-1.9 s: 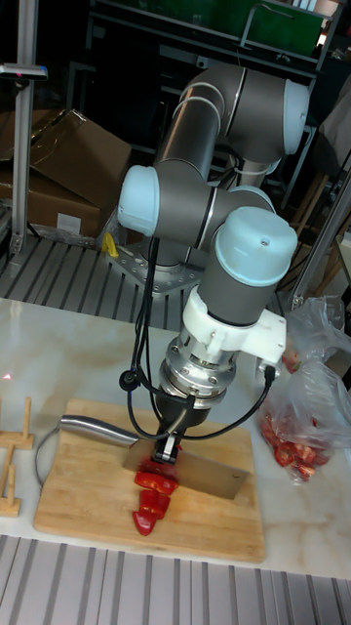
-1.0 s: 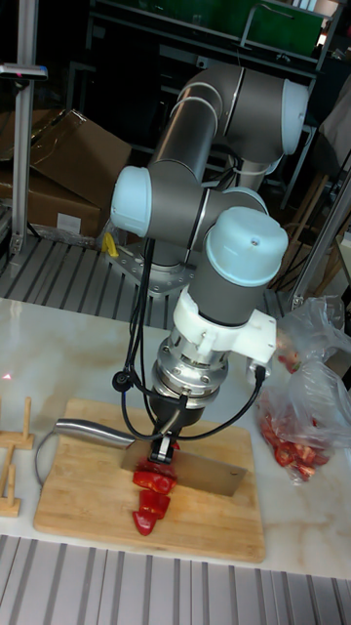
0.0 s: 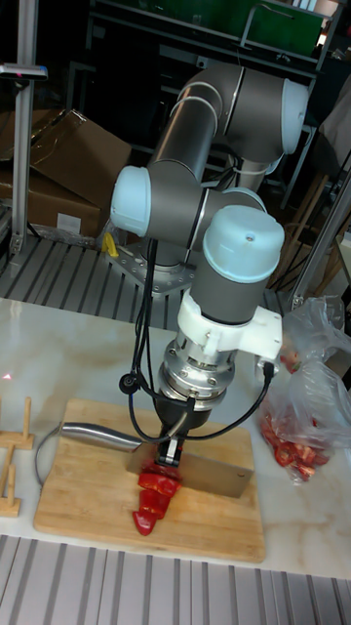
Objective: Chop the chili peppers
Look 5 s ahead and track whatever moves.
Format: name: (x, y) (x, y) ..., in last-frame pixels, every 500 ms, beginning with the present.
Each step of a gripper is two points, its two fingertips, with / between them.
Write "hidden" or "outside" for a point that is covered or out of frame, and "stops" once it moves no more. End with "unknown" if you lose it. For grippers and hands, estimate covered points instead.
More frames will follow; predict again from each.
steel cleaver: (170, 465) (171, 462) (171, 460) (172, 455) (173, 439) (174, 423) (170, 421) (166, 419) (171, 426) (176, 432) (180, 437)
robot gripper: (167, 465)/(168, 461) (168, 462)/(169, 458) (168, 460)/(169, 456) (169, 455)/(170, 451) (170, 439)/(171, 435) (171, 422)/(172, 418) (165, 421)/(166, 417) (161, 419)/(162, 415) (166, 425)/(167, 421) (170, 431)/(172, 427) (175, 436)/(176, 432)

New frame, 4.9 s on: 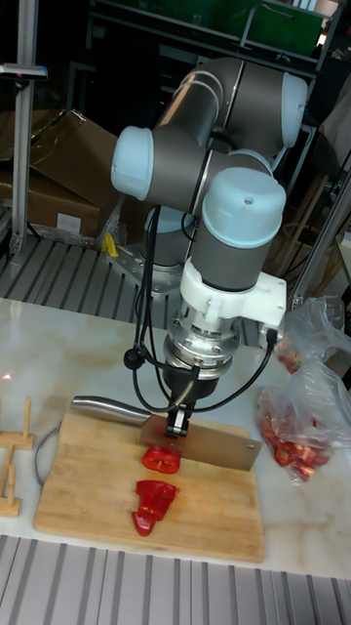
robot gripper: (174, 436)/(175, 432) (176, 437)/(177, 433) (176, 437)/(177, 433) (176, 436)/(177, 432) (176, 433)/(177, 430) (174, 434)/(175, 430) (173, 437)/(174, 433) (171, 440)/(172, 436) (171, 443)/(172, 439) (171, 444)/(172, 440) (172, 441)/(173, 437)

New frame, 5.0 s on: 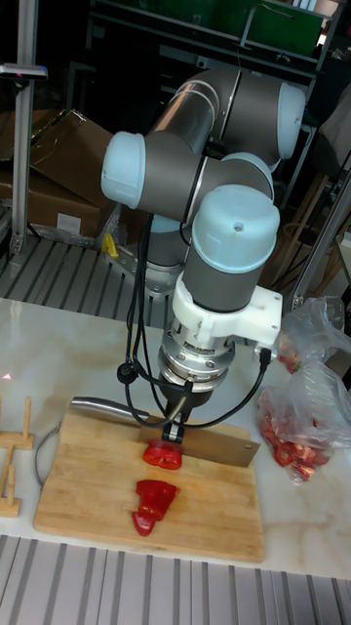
steel cleaver: (178, 437) (179, 434) (179, 433) (178, 437) (176, 441) (176, 442) (176, 442) (175, 442) (174, 443) (173, 443) (172, 444)
robot gripper: (172, 441)/(173, 437) (173, 439)/(174, 435) (173, 438)/(174, 434) (171, 442)/(172, 438) (170, 446)/(171, 442) (170, 447)/(171, 443) (170, 448)/(172, 444) (170, 449)/(171, 445) (170, 450)/(171, 446) stops

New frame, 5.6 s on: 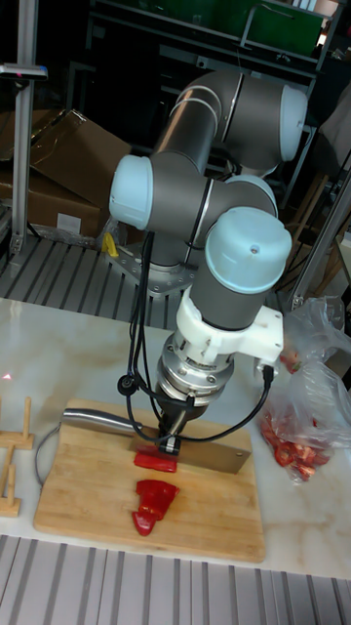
steel cleaver: (170, 445) (173, 448) (175, 451) (175, 451) (175, 452) (175, 452) (176, 453) (176, 454) (176, 454) (181, 455) (184, 457)
red chili pepper wide end: (157, 451) (160, 451) (163, 451) (163, 451) (163, 451) (163, 451) (163, 451) (163, 451) (164, 452) (169, 453) (172, 454)
red chili pepper slice: (156, 462) (158, 466) (160, 469) (160, 469) (160, 469) (160, 469) (160, 469) (160, 469) (161, 469) (167, 471) (171, 473)
robot gripper: (168, 452)/(169, 448) (171, 455)/(173, 451) (174, 458)/(175, 454) (173, 458)/(174, 454) (174, 459)/(175, 455) (175, 459)/(176, 455) (177, 460)/(178, 456) (178, 460)/(179, 456) (177, 460)/(178, 456) (180, 460)/(181, 456) (182, 461)/(183, 457)

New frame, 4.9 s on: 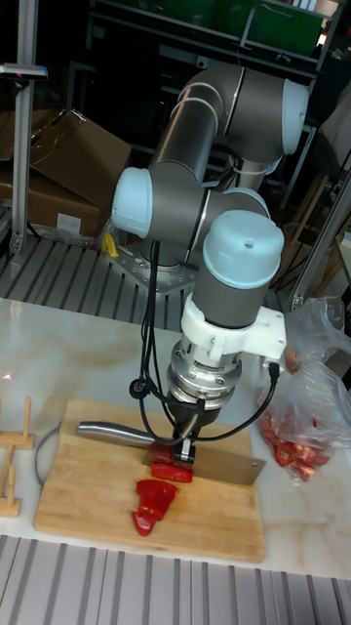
steel cleaver: (184, 456) (181, 458) (178, 458) (175, 458) (172, 457) (171, 456) (168, 455) (164, 454) (159, 453) (154, 452) (153, 451)
red chili pepper wide end: (173, 454) (170, 454) (168, 454) (166, 454) stops
red chili pepper slice: (172, 472) (168, 474) (164, 475) (163, 475) stops
robot gripper: (183, 461)/(184, 457) (180, 461)/(182, 457) (178, 461)/(179, 457) (176, 460)/(177, 456) (173, 459)/(174, 455) (172, 458)/(173, 454) (168, 456)/(169, 452) (162, 455)/(163, 451) (155, 454)/(156, 450) (150, 453)/(151, 449) (149, 452)/(151, 448)

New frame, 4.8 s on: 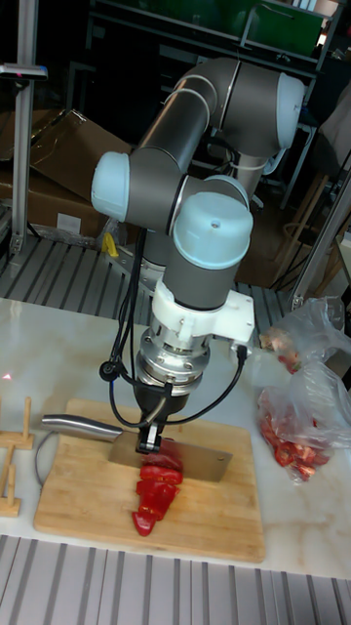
steel cleaver: (151, 451) (157, 451) (163, 439) (170, 427) (173, 422) (174, 422) (174, 425) (175, 429) stops
robot gripper: (147, 452)/(148, 448) (153, 452)/(154, 448) (159, 440)/(160, 436) (164, 427)/(166, 423) (167, 423)/(168, 419) (168, 424)/(170, 420) (170, 428)/(171, 424) (171, 434)/(172, 430) (173, 440)/(174, 436) stops

